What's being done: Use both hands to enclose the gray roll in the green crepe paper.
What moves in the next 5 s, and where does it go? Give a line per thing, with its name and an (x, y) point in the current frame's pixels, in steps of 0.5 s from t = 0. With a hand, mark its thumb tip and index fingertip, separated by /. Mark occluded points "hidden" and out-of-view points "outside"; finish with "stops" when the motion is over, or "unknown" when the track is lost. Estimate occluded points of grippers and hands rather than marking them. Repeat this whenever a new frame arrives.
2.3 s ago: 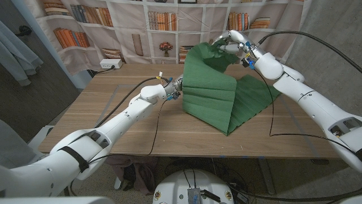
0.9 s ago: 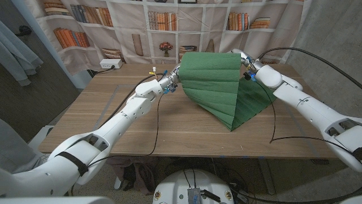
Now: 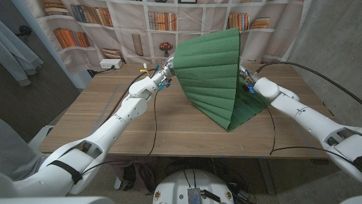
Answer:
green crepe paper: (218, 79) (215, 77) (214, 75) (212, 75) (211, 75) (210, 74) (209, 74) (209, 75) (213, 77) (218, 83) (222, 87)
gray roll: hidden hidden hidden hidden hidden hidden hidden (191, 48) (195, 50) (201, 56) (205, 63)
left hand: (188, 57)/(188, 47) (184, 55)/(184, 44) (182, 53)/(182, 43) (180, 53)/(180, 43) (178, 53)/(178, 43) (176, 53)/(175, 43) (173, 54)/(171, 44) (172, 55)/(171, 44) (175, 56)/(174, 46) (181, 62)/(181, 52) (186, 69)/(186, 58)
right hand: (228, 72)/(223, 67) (231, 79)/(226, 74) (232, 83)/(228, 78) (233, 86)/(229, 80) (234, 87)/(230, 82) (235, 89)/(232, 83) (237, 90)/(234, 83) (240, 89)/(236, 83) (241, 87)/(238, 81) (241, 83)/(237, 75) (240, 78)/(236, 70)

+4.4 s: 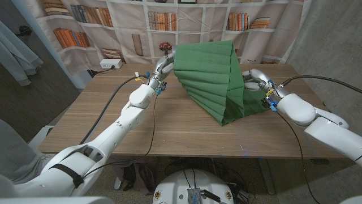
green crepe paper: (218, 82) (221, 86) (223, 87) (225, 88) (226, 89) (228, 88) (230, 87) (231, 86) (233, 85) (233, 83) (234, 80)
gray roll: (200, 55) (204, 62) (205, 63) (205, 64) (206, 65) hidden hidden hidden hidden hidden hidden
left hand: (180, 61)/(180, 51) (185, 67)/(185, 57) (186, 69)/(186, 59) (186, 70)/(187, 59) (186, 71)/(187, 61) (189, 73)/(190, 63) (193, 77)/(193, 66) (196, 80)/(196, 70) (200, 82)/(199, 72) (202, 83)/(202, 72) (204, 82)/(205, 72)
right hand: (241, 84)/(237, 76) (240, 79)/(237, 71) (240, 76)/(236, 68) (242, 73)/(239, 65) (244, 71)/(240, 63) (245, 67)/(240, 59) (245, 61)/(239, 54) (244, 56)/(238, 49) (244, 50)/(237, 43) (243, 43)/(235, 38) (237, 38)/(229, 34)

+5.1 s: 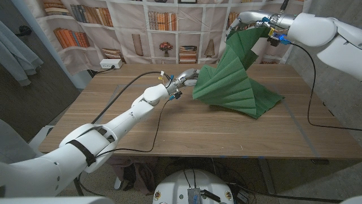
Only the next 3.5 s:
green crepe paper: (234, 79) (234, 76) (234, 74) (235, 73) (234, 74) (230, 76) (227, 77) (225, 78)
gray roll: hidden hidden hidden hidden (226, 69) (222, 69) (218, 69) (215, 69)
left hand: (204, 82)/(205, 72) (207, 83)/(208, 72) (208, 84)/(209, 73) (208, 85)/(209, 74) (206, 84)/(206, 72) (202, 82)/(201, 70) (198, 81)/(197, 68) (195, 79)/(193, 67)
right hand: (236, 37)/(227, 33) (229, 35)/(220, 32) (222, 36)/(213, 32) (214, 39)/(204, 35) (208, 44)/(199, 41) (206, 45)/(197, 42) (203, 47)/(194, 44) (201, 48)/(192, 45)

